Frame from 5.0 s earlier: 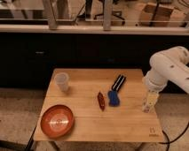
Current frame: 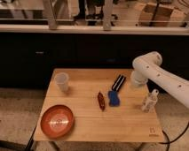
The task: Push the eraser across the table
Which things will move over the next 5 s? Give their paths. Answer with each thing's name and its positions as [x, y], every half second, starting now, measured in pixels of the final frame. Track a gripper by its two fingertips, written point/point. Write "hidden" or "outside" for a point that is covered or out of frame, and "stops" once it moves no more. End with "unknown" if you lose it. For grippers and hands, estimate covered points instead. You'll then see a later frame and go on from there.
robot's right gripper: [133, 97]/[129, 87] [127, 90]/[127, 89] [127, 90]/[126, 89] [125, 89]/[125, 88] [123, 90]/[122, 89] [121, 90]/[120, 89] [114, 92]/[114, 91] [114, 93]/[113, 92] [111, 95]/[110, 94] [109, 97]/[109, 96] [109, 93]/[108, 92]

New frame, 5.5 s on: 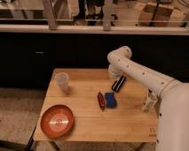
black eraser with white stripes: [119, 84] [118, 84] [117, 84] [116, 85] [115, 85] [114, 85] [113, 85] stops
robot's right gripper: [111, 83]/[111, 82] [121, 80]/[121, 79] [125, 82]/[125, 81] [128, 86]/[128, 85] [121, 87]/[121, 86] [114, 89]/[114, 88] [112, 91]/[112, 90] [109, 93]/[109, 92] [107, 94]/[106, 94] [104, 96]/[104, 96] [105, 90]/[104, 90]

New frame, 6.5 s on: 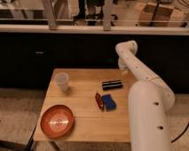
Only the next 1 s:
robot's right gripper: [123, 78]/[123, 77] [126, 83]/[125, 82] [122, 85]/[121, 85]

